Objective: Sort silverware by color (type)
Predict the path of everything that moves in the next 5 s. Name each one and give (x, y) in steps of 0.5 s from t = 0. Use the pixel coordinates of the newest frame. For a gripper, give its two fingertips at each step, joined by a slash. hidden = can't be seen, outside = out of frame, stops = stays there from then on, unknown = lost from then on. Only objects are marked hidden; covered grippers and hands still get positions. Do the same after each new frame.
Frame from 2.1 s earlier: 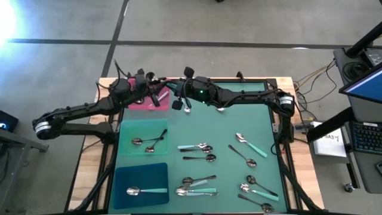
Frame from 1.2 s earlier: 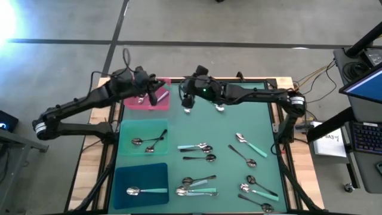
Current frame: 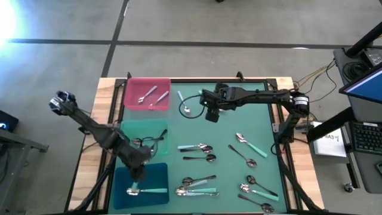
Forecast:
green-handled spoon: (141, 173) (140, 181) (139, 188) stops
robot's left gripper: (143, 174)/(143, 175) (138, 181)/(139, 183) (145, 178)/(146, 182) (148, 158)/(149, 162) (147, 127)/(148, 131) (151, 109)/(153, 113) (145, 101)/(147, 105) (140, 100)/(142, 104) (140, 100)/(142, 104) (143, 104)/(145, 108) (160, 114)/(162, 118)
robot's right gripper: (211, 106)/(213, 99) (213, 122)/(215, 115) (213, 122)/(215, 116) (202, 118)/(204, 112) (190, 106)/(194, 101) (185, 104)/(189, 100) (182, 104)/(187, 101) (186, 107)/(190, 103) (190, 108)/(191, 108) (192, 113)/(192, 112) (192, 105)/(192, 105)

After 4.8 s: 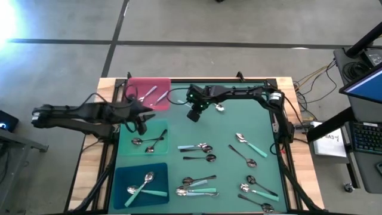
light-blue-handled spoon: (188, 106) (178, 94) (172, 99) (166, 105) (163, 108) (164, 107) (162, 106) (148, 95) stops
robot's left gripper: (153, 111)/(155, 115) (163, 111)/(164, 115) (161, 105)/(163, 108) (160, 104)/(162, 107) (162, 107)/(163, 108) (162, 105)/(163, 107) (161, 103)/(162, 104) (153, 90)/(154, 91) (147, 88)/(149, 89) (144, 86)/(149, 88) (146, 82)/(151, 85)
robot's right gripper: (194, 109)/(194, 109) (184, 97)/(184, 97) (172, 106)/(172, 106) (171, 108)/(171, 108) (170, 109)/(170, 108) (170, 109)/(170, 109) (172, 108)/(172, 108) (186, 97)/(187, 93) (207, 88)/(209, 85) (211, 91)/(213, 88) (215, 96)/(217, 94)

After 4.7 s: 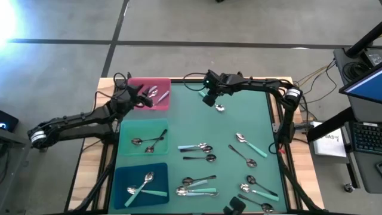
dark metal spoon: (243, 156) (243, 156) (243, 156) (243, 156) (243, 156) (243, 156) (243, 156) (243, 156) (240, 153) (220, 144) (202, 137)
robot's left gripper: (144, 85)/(149, 87) (146, 80)/(151, 82) (146, 79)/(151, 82) (147, 80)/(152, 83) (148, 80)/(152, 83) (160, 93)/(163, 96) (166, 103)/(167, 108) (168, 114)/(168, 119) (169, 121)/(168, 126) (177, 128)/(177, 134) (186, 130)/(186, 136)
robot's right gripper: (211, 92)/(213, 89) (215, 99)/(217, 96) (212, 102)/(214, 100) (211, 106)/(213, 103) (209, 125)/(211, 122) (217, 150)/(219, 147) (240, 156)/(242, 153) (242, 158)/(243, 156) (240, 157)/(240, 156) (217, 141)/(217, 141) (196, 134)/(196, 134)

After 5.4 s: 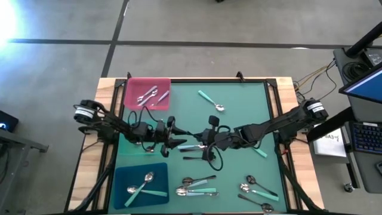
dark metal spoon: (198, 137) (197, 137) (197, 137) (196, 137) (194, 137) (178, 129) (162, 134) (152, 138) (150, 140) stops
translucent green tray: (143, 137) (143, 137) (143, 137) (143, 137) (143, 137) (143, 137) (144, 134) (147, 128) stops
dark metal spoon: (156, 142) (156, 142) (156, 142) (156, 142) (156, 142) (156, 142) (155, 136) (155, 125) stops
robot's left gripper: (188, 134)/(187, 140) (191, 131)/(190, 138) (191, 132)/(191, 133) (191, 132)/(191, 132) (191, 131)/(191, 131) (177, 122)/(177, 122) (167, 133)/(167, 133) (161, 134)/(161, 134) (151, 132)/(151, 132) (150, 132)/(151, 133) (160, 133)/(160, 138)
robot's right gripper: (194, 135)/(194, 135) (193, 135)/(193, 135) (192, 136)/(192, 136) (192, 136)/(193, 136) (192, 138)/(193, 134) (194, 138)/(195, 134) (200, 141)/(201, 138) (200, 142)/(201, 138) (201, 142)/(202, 138) (204, 143)/(205, 139) (239, 142)/(242, 139)

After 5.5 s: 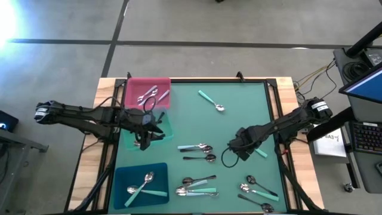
green-handled spoon: (251, 145) (251, 145) (248, 146) (215, 134) (197, 127) (193, 128) (191, 130) (188, 132) (182, 138) (163, 166) (151, 176)
robot's left gripper: (163, 133)/(163, 138) (166, 133)/(166, 138) (173, 139)/(172, 144) (183, 141)/(182, 146) (190, 126)/(191, 131) (194, 127)/(194, 134) (195, 131)/(195, 134) (195, 133)/(194, 135) (187, 148)/(187, 150) (158, 174)/(158, 175) (135, 188)/(135, 190)
robot's right gripper: (251, 147)/(254, 144) (252, 149)/(255, 146) (248, 148)/(249, 147) (210, 131)/(211, 130) (193, 127)/(193, 125) (191, 128)/(191, 127) (189, 131)/(190, 130) (190, 132)/(190, 129) (196, 136)/(199, 128) (211, 142)/(214, 136) (215, 146)/(218, 141)

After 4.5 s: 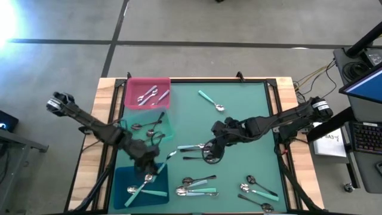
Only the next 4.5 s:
green-handled spoon: (163, 166) (151, 176) (142, 184) (144, 188) stops
light-blue-handled spoon: (192, 146) (192, 146) (192, 146) (192, 146) (192, 146) (192, 146) (192, 146) (193, 145) (193, 141) (187, 128)
robot's left gripper: (158, 174)/(158, 175) (135, 188)/(135, 190) (132, 189)/(133, 192) (137, 186)/(137, 191) (152, 177)/(151, 183) (158, 170)/(156, 177) (156, 169)/(155, 175) (156, 169)/(155, 175) (161, 154)/(161, 160) (167, 143)/(169, 149)
robot's right gripper: (211, 142)/(214, 136) (215, 146)/(218, 141) (220, 148)/(224, 143) (225, 160)/(229, 155) (208, 162)/(209, 156) (197, 150)/(198, 143) (192, 148)/(192, 142) (193, 145)/(193, 143) (194, 142)/(194, 141) (189, 128)/(189, 128)

